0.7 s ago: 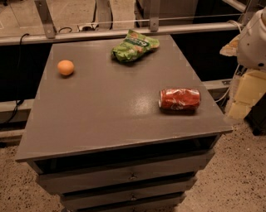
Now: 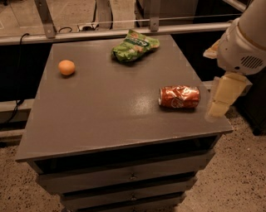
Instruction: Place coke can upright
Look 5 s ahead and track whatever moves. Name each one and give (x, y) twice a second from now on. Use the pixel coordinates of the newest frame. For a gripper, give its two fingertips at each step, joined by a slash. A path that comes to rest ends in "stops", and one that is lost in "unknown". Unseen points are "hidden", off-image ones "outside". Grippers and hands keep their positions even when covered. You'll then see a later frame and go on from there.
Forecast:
red Coca-Cola can: (179, 97) (179, 98) (179, 98) (179, 99) (178, 98) (174, 95) (159, 81) (150, 75) (147, 75) (147, 79) (147, 83)
robot gripper: (211, 118)/(204, 55) (189, 121)/(187, 66) (177, 122)/(178, 74) (170, 121)/(172, 79) (164, 112)/(165, 84) (156, 100)/(157, 83) (142, 84)/(145, 67) (137, 74)/(138, 58) (137, 71)/(138, 55) (140, 72)/(142, 58) (142, 77)/(143, 63)

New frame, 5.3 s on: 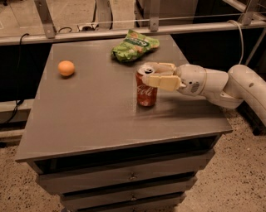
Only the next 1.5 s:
red Coca-Cola can: (147, 86) (149, 88) (151, 88) (151, 89)
robot gripper: (143, 80)/(144, 65) (146, 83)/(147, 67) (159, 90)/(158, 64) (171, 96)/(168, 60)

